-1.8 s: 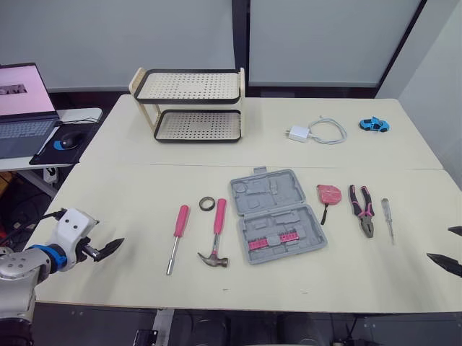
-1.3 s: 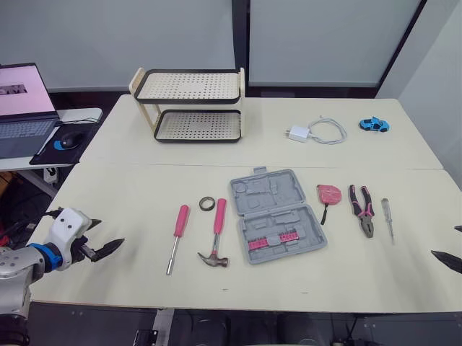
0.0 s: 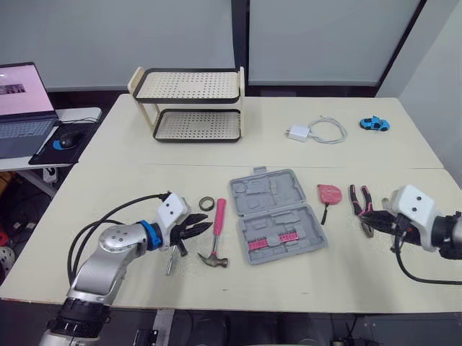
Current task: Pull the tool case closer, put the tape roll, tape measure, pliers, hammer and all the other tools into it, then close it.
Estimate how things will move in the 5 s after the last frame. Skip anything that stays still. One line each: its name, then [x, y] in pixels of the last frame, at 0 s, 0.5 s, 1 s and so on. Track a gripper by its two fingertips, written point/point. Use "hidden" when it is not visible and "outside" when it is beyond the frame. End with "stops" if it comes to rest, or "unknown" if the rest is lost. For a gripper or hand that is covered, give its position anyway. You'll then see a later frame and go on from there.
gray tool case: [277, 216] [277, 216] [277, 216] [277, 216] [280, 218] [284, 229] [286, 247] [284, 260] [283, 265] [282, 271] [282, 272]
left gripper: [208, 216]/[213, 223] [219, 217]/[223, 221] [231, 218]/[233, 220] [238, 218]/[238, 220] [243, 217]/[244, 219] [248, 223]/[249, 225] [248, 239]/[249, 241] [245, 251]/[246, 252] [243, 255]/[244, 257] [241, 260]/[242, 262] [242, 261]/[243, 264]
right gripper: [360, 214]/[359, 218] [339, 209]/[338, 212] [318, 204]/[317, 207] [309, 202]/[308, 204] [310, 207]/[309, 209] [315, 219]/[314, 221] [320, 237]/[319, 239] [321, 250]/[320, 253] [320, 256]/[319, 259] [319, 262]/[318, 265] [319, 263]/[318, 266]

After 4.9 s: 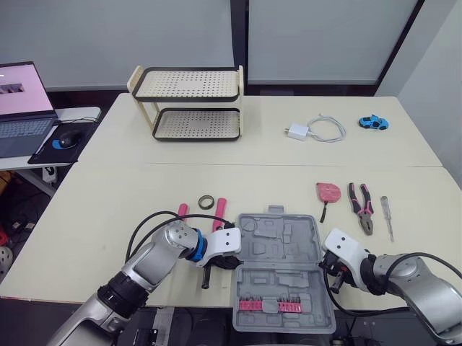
left gripper: [242, 261]/[243, 263] [242, 263]/[243, 265] [242, 263]/[243, 265] [231, 257]/[232, 260] [206, 234]/[208, 237] [129, 220]/[136, 227] [116, 235]/[136, 253] [115, 229]/[136, 246] [131, 215]/[150, 235] [166, 195]/[175, 223] [200, 196]/[202, 218]
right gripper: [319, 263]/[318, 265] [319, 264]/[318, 266] [320, 263]/[319, 265] [336, 259]/[335, 261] [358, 246]/[357, 248] [403, 231]/[398, 239] [438, 225]/[418, 250] [432, 224]/[412, 249] [403, 218]/[385, 246] [330, 203]/[321, 241] [309, 209]/[300, 248]

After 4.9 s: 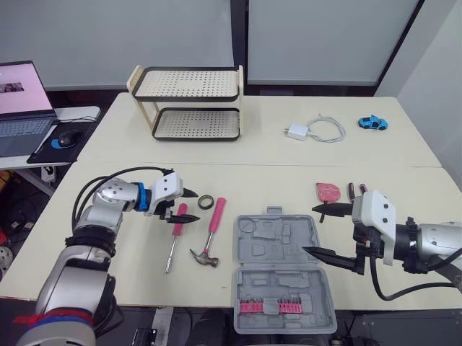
black tape roll: [207, 203] [207, 203] [206, 202] [219, 208] [233, 215] [247, 221] [248, 222] [248, 225] stops
left gripper: [199, 196]/[201, 218] [205, 194]/[207, 215] [208, 198]/[210, 216] [222, 206]/[224, 220] [235, 214]/[238, 225] [249, 221]/[252, 228] [252, 221]/[255, 229] [253, 223]/[255, 232] [255, 222]/[256, 232] [256, 221]/[257, 230] [256, 220]/[258, 227]
right gripper: [311, 209]/[302, 248] [302, 210]/[292, 248] [299, 215]/[288, 253] [302, 218]/[289, 254] [304, 220]/[291, 255] stops

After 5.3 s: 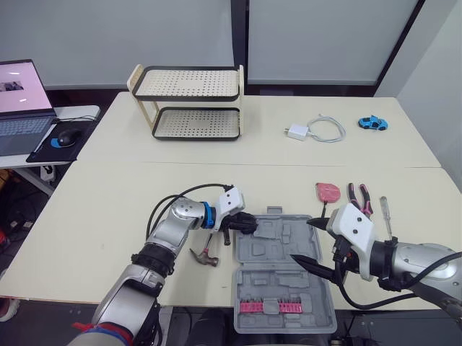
left gripper: [256, 219]/[258, 225] [252, 215]/[254, 221] [220, 202]/[223, 208] [151, 208]/[158, 214] [116, 241]/[129, 251] [123, 245]/[138, 259] [130, 248]/[147, 268] [135, 251]/[151, 274] [157, 230]/[171, 257] [201, 206]/[212, 239] [235, 200]/[244, 234]
right gripper: [306, 222]/[290, 254] [306, 221]/[289, 254] [333, 215]/[313, 246] [402, 219]/[376, 244] [441, 236]/[413, 258] [436, 238]/[411, 261] [431, 239]/[409, 263] [429, 237]/[407, 262] [399, 224]/[375, 247] [355, 213]/[336, 224] [333, 205]/[318, 212]

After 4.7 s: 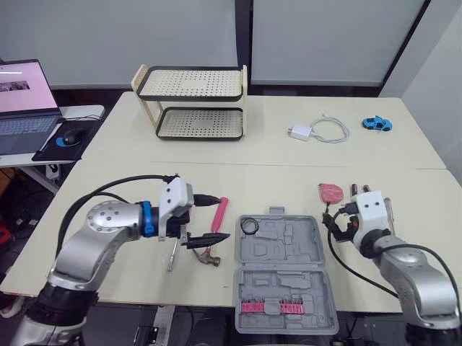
pink tape measure: [329, 194] [329, 194] [329, 194] [335, 210] [345, 239] [356, 267] [359, 284] stops
left gripper: [222, 200]/[230, 235] [243, 199]/[253, 233] [246, 199]/[254, 233] [247, 209]/[252, 246] [248, 223]/[250, 263] [254, 233]/[252, 276] [257, 237]/[254, 282] [258, 239]/[255, 284] [260, 243]/[257, 289] [267, 252]/[262, 302] [270, 255]/[265, 305]
right gripper: [339, 210]/[323, 215] [328, 201]/[315, 210] [327, 202]/[320, 208] [337, 221]/[332, 225] [350, 252]/[346, 255] [359, 282]/[355, 285] [365, 299]/[360, 302] [370, 285]/[363, 303] [373, 262]/[364, 299] [362, 262]/[362, 299] [361, 263]/[364, 300]

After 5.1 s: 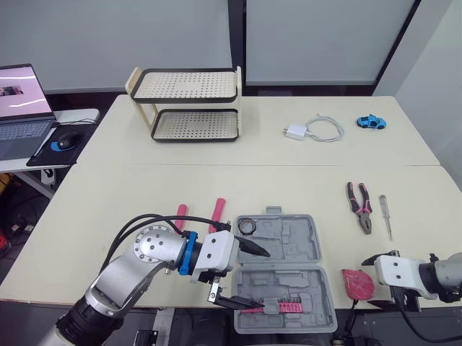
pink tape measure: [358, 285] [357, 284] [354, 273] [341, 237] [325, 234] [309, 231] [299, 229] stops
left gripper: [271, 256]/[266, 306] [269, 255]/[263, 304] [265, 245]/[261, 291] [250, 219]/[253, 257] [249, 217]/[253, 255] stops
right gripper: [361, 264]/[365, 301] [354, 264]/[357, 298] [350, 260]/[353, 286] [338, 225]/[340, 250] [322, 223]/[325, 247] [307, 221]/[309, 243] [298, 218]/[299, 241] [299, 216]/[299, 241] [299, 216]/[299, 237] [299, 217]/[299, 231] [300, 218]/[299, 226]

